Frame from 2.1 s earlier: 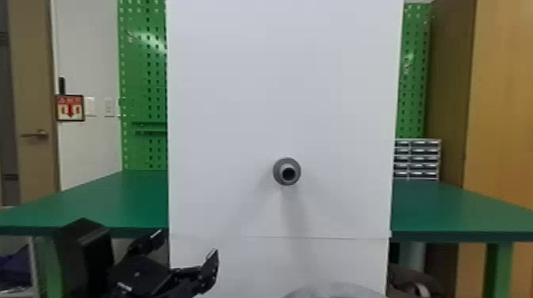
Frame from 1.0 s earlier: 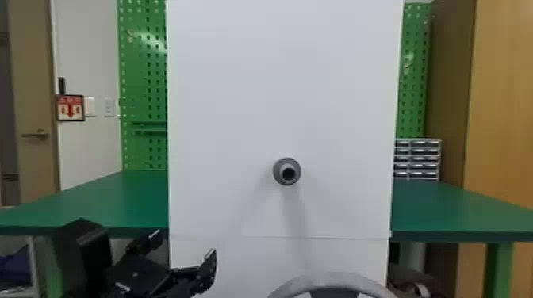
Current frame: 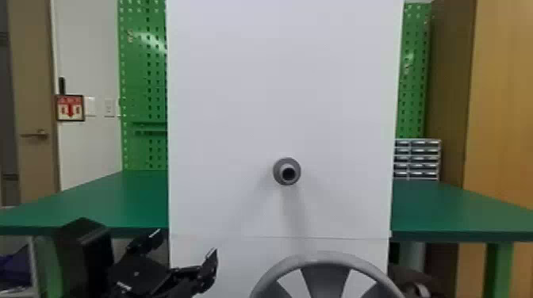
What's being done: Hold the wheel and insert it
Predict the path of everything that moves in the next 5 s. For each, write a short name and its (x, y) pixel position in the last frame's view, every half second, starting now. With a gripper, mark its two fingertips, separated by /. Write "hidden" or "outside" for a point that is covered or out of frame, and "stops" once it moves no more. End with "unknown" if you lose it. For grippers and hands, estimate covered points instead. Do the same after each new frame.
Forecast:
gray five-spoke wheel: (326, 285) (319, 282) (313, 280) (306, 277) (298, 274) (297, 266) (291, 253) (289, 245) (287, 232) (285, 222) (285, 212)
robot's right gripper: outside outside outside (379, 289)/(384, 290) (367, 278)/(373, 279) (363, 266)/(369, 267) (359, 252)/(364, 252) (357, 242)/(363, 243) (356, 230)/(361, 230) (354, 220)/(360, 220) (354, 209)/(359, 209)

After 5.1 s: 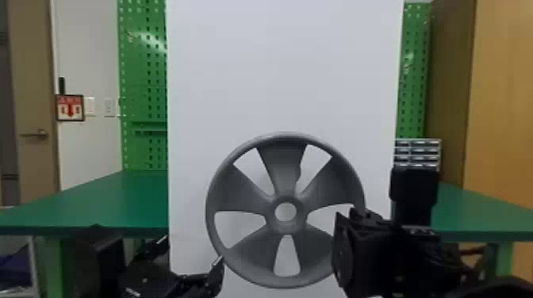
gray five-spoke wheel: (286, 210) (287, 200) (289, 189) (290, 176) (288, 172) stops
robot's right gripper: (354, 207)/(359, 207) (353, 197)/(359, 198) (357, 188)/(362, 188) (359, 174)/(364, 174) (357, 168)/(362, 168) stops

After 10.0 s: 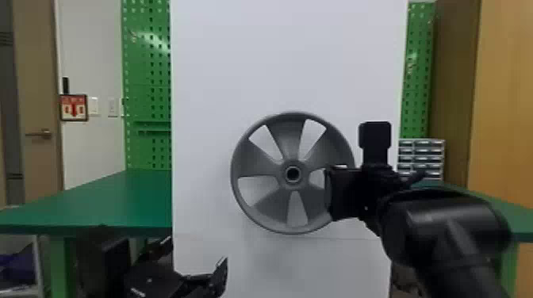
robot's left gripper: (171, 237)/(221, 257) (171, 238)/(222, 258) (170, 239)/(221, 259) (169, 239)/(220, 259) (168, 242)/(219, 261) (166, 242)/(217, 261) (164, 241)/(215, 260) (163, 239)/(214, 258) (162, 239)/(213, 258) (158, 238)/(210, 256) (158, 237)/(209, 255)
robot's right gripper: (354, 168)/(359, 168) (356, 168)/(360, 168) (345, 168)/(369, 169) (334, 170)/(378, 171) (333, 168)/(379, 169) (334, 183)/(384, 186) (349, 224)/(402, 228) (366, 273)/(422, 279) outside outside outside

